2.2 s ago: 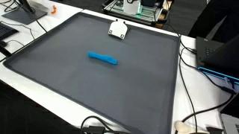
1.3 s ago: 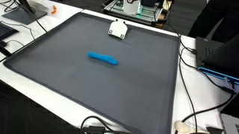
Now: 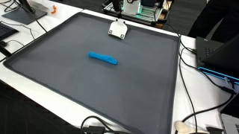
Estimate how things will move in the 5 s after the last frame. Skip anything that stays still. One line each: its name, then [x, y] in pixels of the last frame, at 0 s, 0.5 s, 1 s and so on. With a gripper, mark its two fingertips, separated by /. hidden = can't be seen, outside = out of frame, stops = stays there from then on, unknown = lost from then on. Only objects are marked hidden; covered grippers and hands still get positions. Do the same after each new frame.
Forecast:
white dough scraper: [118, 30] [118, 30] [118, 30] [118, 30] [118, 30] [118, 30] [117, 29] [116, 29] [115, 26] [113, 21] [106, 11]
gripper: [120, 13]/[120, 18] [121, 19]/[121, 25] [121, 22]/[120, 29] [122, 23]/[119, 30] [121, 24]/[117, 31] [121, 27]/[119, 32] [120, 29]/[119, 31] [118, 30]/[118, 30] [118, 29]/[118, 29] [115, 23]/[115, 24] [109, 13]/[109, 13]

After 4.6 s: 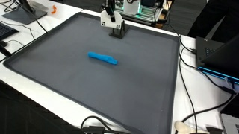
white dough scraper: [111, 19] [105, 10] [102, 16] [99, 21] [98, 22] [94, 27] [94, 37] [104, 42] [112, 46] [114, 50] [112, 53]
gripper: [114, 22]/[114, 22] [108, 12]/[108, 12] [106, 16]/[106, 16] [102, 22]/[103, 22] [102, 21]/[102, 22] [96, 26]/[97, 26] [95, 34]/[96, 34] [104, 38]/[105, 39] [113, 42]/[114, 42] [115, 45]/[116, 46] [114, 48]/[115, 48]

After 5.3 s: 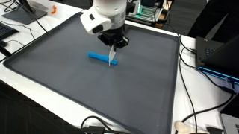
white dough scraper: [112, 55] [111, 57] [111, 59] [111, 60] [112, 60] [112, 60] [113, 59] [114, 57] [115, 55] [115, 53] [115, 48]
gripper: [113, 50]/[114, 50] [113, 53]/[114, 53] [113, 55]/[114, 55] [113, 55]/[114, 55] [114, 56]/[114, 56] [114, 55]/[115, 56] [114, 55]/[115, 55] [116, 52]/[116, 52] [116, 50]/[117, 50] [117, 48]/[117, 48] [116, 43]/[117, 43]

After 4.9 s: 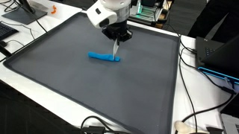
white dough scraper: [116, 48] [112, 44] [109, 47] [108, 52] [107, 54] [107, 55] [107, 56] [107, 56] [108, 55] [109, 52] [110, 49]
gripper: [117, 44]/[117, 44] [113, 40]/[114, 41] [111, 44]/[111, 44] [109, 49]/[109, 49] [109, 50]/[109, 50] [109, 51]/[109, 51] [109, 52]/[109, 53] [109, 53]/[109, 53] [109, 51]/[110, 51] [110, 48]/[111, 49] [110, 45]/[111, 45]

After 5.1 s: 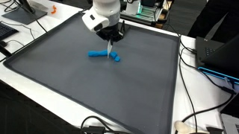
white dough scraper: [110, 48] [107, 42] [105, 43] [104, 46] [103, 49] [103, 50] [103, 52] [103, 52] [103, 52] [103, 51] [103, 49]
gripper: [110, 44]/[111, 44] [108, 39]/[109, 39] [106, 39]/[107, 39] [104, 43]/[105, 43] [104, 45]/[104, 45] [103, 46]/[104, 46] [103, 48]/[104, 48] [103, 49]/[104, 49] [103, 48]/[104, 48] [103, 46]/[104, 46] [103, 45]/[104, 45]

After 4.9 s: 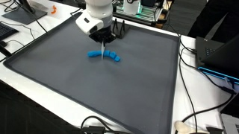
white dough scraper: [103, 49] [102, 46] [101, 42] [99, 42] [96, 45] [96, 50] [96, 53] [97, 54] [97, 53] [97, 51] [97, 49]
gripper: [103, 45]/[104, 45] [104, 42]/[104, 42] [102, 38]/[102, 39] [99, 38]/[99, 38] [96, 41]/[96, 41] [96, 46]/[96, 46] [96, 48]/[97, 48] [96, 49]/[97, 49] [96, 49]/[97, 49] [97, 47]/[98, 47] [97, 44]/[98, 44]

